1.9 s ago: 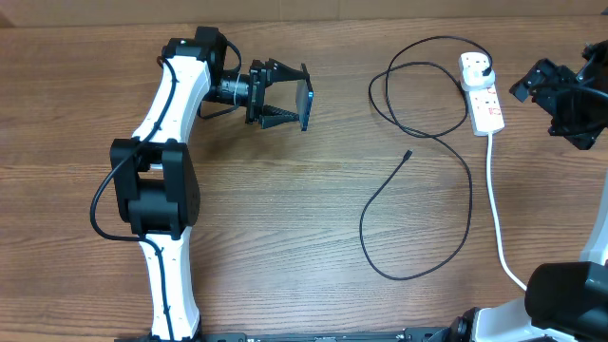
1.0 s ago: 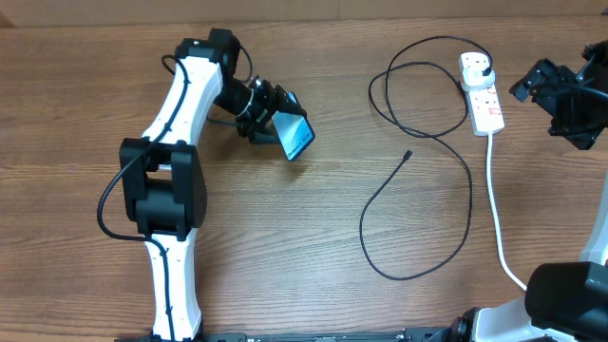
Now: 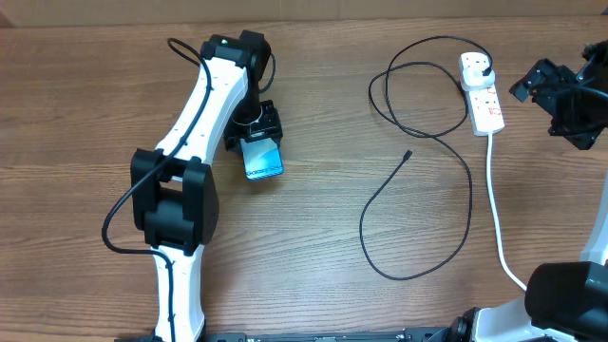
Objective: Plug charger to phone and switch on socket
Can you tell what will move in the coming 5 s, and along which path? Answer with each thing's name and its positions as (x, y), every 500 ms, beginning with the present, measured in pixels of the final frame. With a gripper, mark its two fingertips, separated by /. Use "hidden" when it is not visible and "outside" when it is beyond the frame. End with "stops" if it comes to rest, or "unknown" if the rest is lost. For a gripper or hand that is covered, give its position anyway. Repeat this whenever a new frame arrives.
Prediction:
Galaxy smartphone: (259, 148) (289, 144) (316, 117) (329, 98) (329, 95) (330, 93) (329, 93) (329, 93) (328, 93) (328, 93) (346, 88)
robot's left gripper: (245, 152)/(273, 145) (274, 156)/(301, 144) (311, 131)/(328, 105) (325, 115)/(336, 83) (328, 112)/(337, 78) (329, 110)/(338, 76) (329, 110)/(338, 76) (329, 110)/(337, 76) (329, 110)/(337, 76) (329, 111)/(338, 75) (313, 110)/(327, 63)
robot's right gripper: (513, 93)/(556, 126) (514, 90)/(556, 123) (442, 92)/(471, 120) (350, 105)/(382, 114) (330, 106)/(369, 117) (333, 97)/(354, 104) (333, 101)/(347, 104) (330, 99)/(340, 101) (334, 99)/(338, 100) (338, 101)/(338, 101) (341, 100)/(341, 100)

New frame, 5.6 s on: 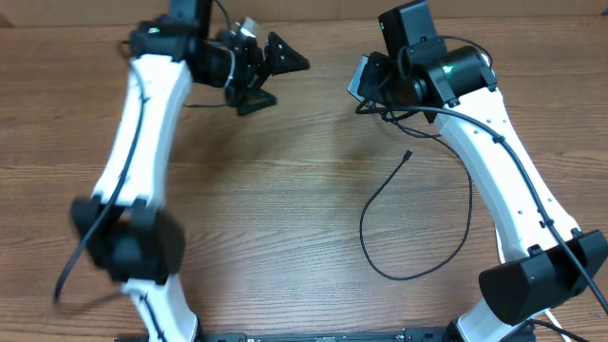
Galaxy smartphone: (369, 83) (363, 83) (348, 82) (312, 80) (287, 68) (301, 58) (292, 63) (283, 67) (276, 70) (268, 73) (270, 72)
robot's left gripper: (273, 98)/(302, 67) (185, 143)/(239, 124) (161, 195)/(219, 177) (194, 154)/(237, 127) (250, 119)/(274, 82) (268, 94)/(282, 54) (266, 84)/(269, 48) (271, 80)/(269, 44) (271, 76)/(268, 46) (271, 72)/(268, 49) (270, 67)/(269, 57)
robot's right gripper: (374, 87)/(374, 87) (371, 87)/(371, 87) (355, 85)/(355, 85) (326, 85)/(326, 85) (304, 73)/(304, 73) (319, 64)/(319, 64) (311, 69)/(311, 69) (297, 78)/(297, 78) (296, 78)/(296, 78) (286, 79)/(286, 79) (286, 76)/(286, 77)

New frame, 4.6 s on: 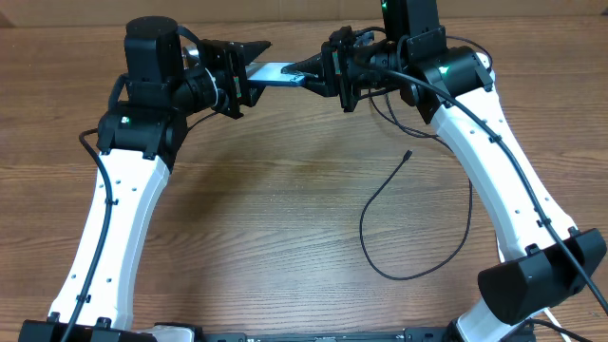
Galaxy smartphone: (266, 74) (271, 72) (276, 69) (255, 99) (226, 138) (234, 140) (232, 145) stops
robot's left gripper: (271, 71)/(268, 50) (270, 66)/(269, 61) (268, 63)/(268, 63) (233, 103)/(233, 102) (223, 130)/(223, 129) (234, 130)/(234, 130) (231, 144)/(231, 143) (233, 141)/(233, 141) stops
robot's right gripper: (286, 78)/(286, 78) (285, 76)/(286, 77) (270, 55)/(288, 108) (284, 74)/(313, 114) (364, 113)/(408, 138) (368, 119)/(414, 142) (373, 139)/(413, 153) (403, 151)/(430, 167) (395, 157)/(416, 170) (393, 154)/(411, 166) (397, 155)/(413, 165)

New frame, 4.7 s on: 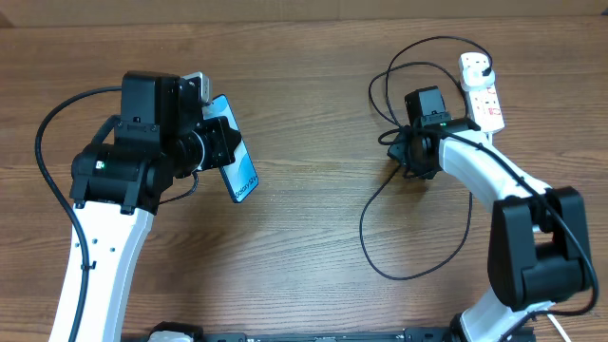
Galaxy smartphone: (230, 148) (230, 148) (230, 148) (233, 141) (229, 99) (236, 106) (243, 112) (251, 119) (261, 124) (267, 127) (267, 127)
black charger cable: (424, 148) (424, 148) (424, 148) (421, 152) (413, 154) (407, 159) (402, 163) (397, 167) stops
robot's left gripper: (233, 138)/(233, 138) (233, 138)/(233, 138) (233, 138)/(233, 138) (236, 127)/(237, 127) (236, 86)/(236, 86) (231, 88)/(231, 87) (243, 99)/(243, 99) (263, 106)/(263, 106) (276, 114)/(276, 114) (280, 116)/(280, 116) (280, 116)/(280, 116)
robot's right gripper: (398, 153)/(413, 164) (399, 156)/(411, 164) (403, 160)/(405, 161) (389, 165)/(389, 165) (349, 158)/(349, 158) (310, 183)/(310, 183) (303, 197)/(303, 197) (299, 210)/(299, 210) (296, 213)/(296, 213) (297, 203)/(297, 203) (296, 202)/(296, 202)

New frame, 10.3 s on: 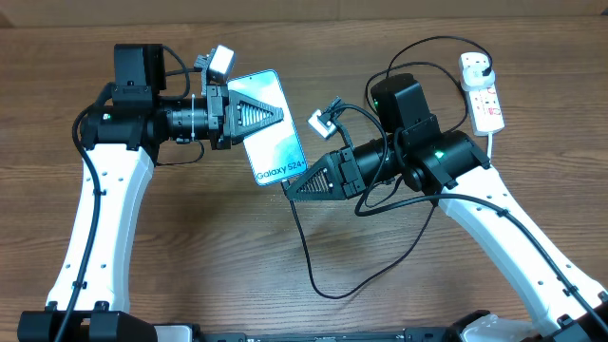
Galaxy smartphone: (267, 127) (263, 126) (259, 123) (258, 122) (257, 122) (257, 122) (257, 123) (256, 123) (249, 120) (243, 118) (247, 122)
robot's left gripper: (281, 116)/(281, 116) (277, 116)/(277, 116) (274, 113)/(274, 113) (273, 113)/(273, 113) (272, 112)/(272, 112) (272, 112)/(272, 112) (271, 112)/(271, 112) (280, 117)/(280, 117) (258, 107)/(258, 107) (255, 106)/(255, 106) (257, 112)/(257, 112)
robot's right gripper: (291, 195)/(291, 195) (287, 190)/(287, 190) (284, 185)/(284, 185) (284, 184)/(284, 184) (283, 183)/(283, 183) (283, 183)/(283, 183) (282, 182)/(282, 182) (279, 171)/(283, 171) (278, 169)/(286, 170) (282, 173)/(289, 175) (277, 189)/(280, 190)

